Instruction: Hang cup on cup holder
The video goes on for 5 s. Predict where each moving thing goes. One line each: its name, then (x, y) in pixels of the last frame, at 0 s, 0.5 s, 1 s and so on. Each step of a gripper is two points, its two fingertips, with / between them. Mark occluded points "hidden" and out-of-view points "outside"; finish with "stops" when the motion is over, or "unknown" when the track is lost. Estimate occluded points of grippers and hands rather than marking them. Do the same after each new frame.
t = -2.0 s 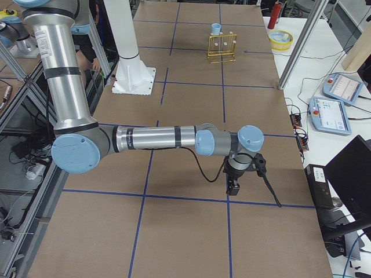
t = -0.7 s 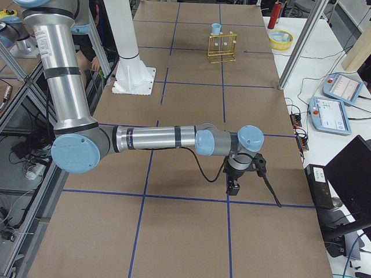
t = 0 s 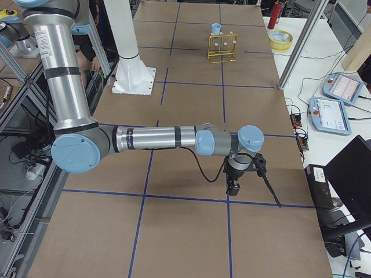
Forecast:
robot's left gripper: outside outside (227, 3)/(227, 8) (222, 11)/(223, 16) (215, 15)/(216, 19) (209, 21)/(212, 25) (207, 24)/(209, 29) (208, 23)/(210, 28) (210, 26)/(212, 31) (212, 26)/(215, 32) (216, 27)/(219, 33)

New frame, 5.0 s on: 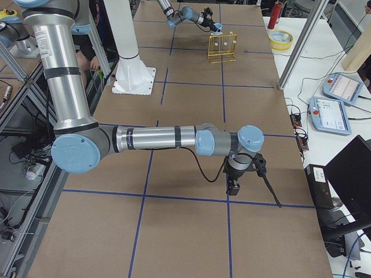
light blue cup: (217, 29) (218, 29) (218, 29) (218, 29) (218, 29) (218, 29) (218, 29) (218, 28) (218, 26) (217, 25) (217, 18)

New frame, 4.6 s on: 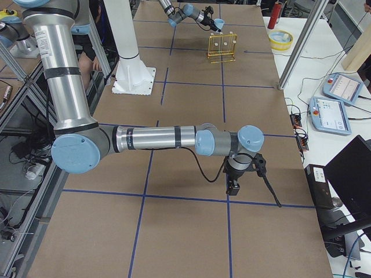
light blue cup: (217, 24) (217, 16) (217, 10) (217, 9) (218, 7) (218, 6) (216, 5) (213, 8) (210, 13) (210, 17) (211, 21)
robot's left gripper: (218, 29)/(219, 33) (218, 20)/(218, 25) (220, 13)/(218, 20) (221, 11)/(218, 19) (222, 5)/(220, 14) (222, 0)/(219, 9) outside/(218, 7) outside/(216, 4) (214, 9)/(213, 12) (214, 15)/(213, 18) (215, 19)/(214, 21)

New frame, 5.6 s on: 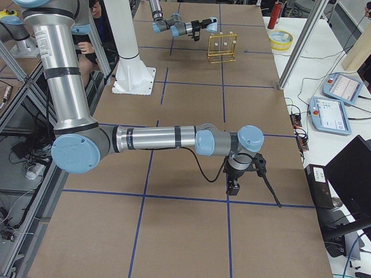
light blue cup: (212, 24) (212, 26) (212, 27) (212, 29) (211, 30) (210, 31) (209, 32) (210, 35) (211, 39) stops
robot's left gripper: (216, 22)/(214, 25) (217, 26)/(215, 28) (216, 27)/(215, 29) (216, 27)/(215, 29) (215, 28)/(214, 30) (213, 29)/(212, 31) (213, 30)/(211, 32) (212, 29)/(210, 32) (211, 24)/(210, 29) (209, 9)/(209, 19) (208, 1)/(207, 15)

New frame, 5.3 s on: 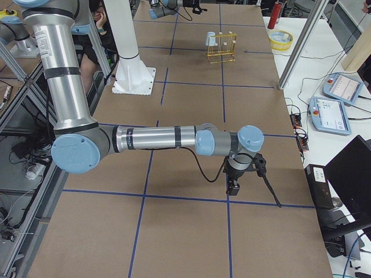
robot's left gripper: outside/(207, 12) (212, 6)/(206, 15) (212, 14)/(204, 20) (212, 12)/(205, 16) (212, 2)/(208, 5) outside/(208, 3) outside/(204, 3) outside outside outside outside

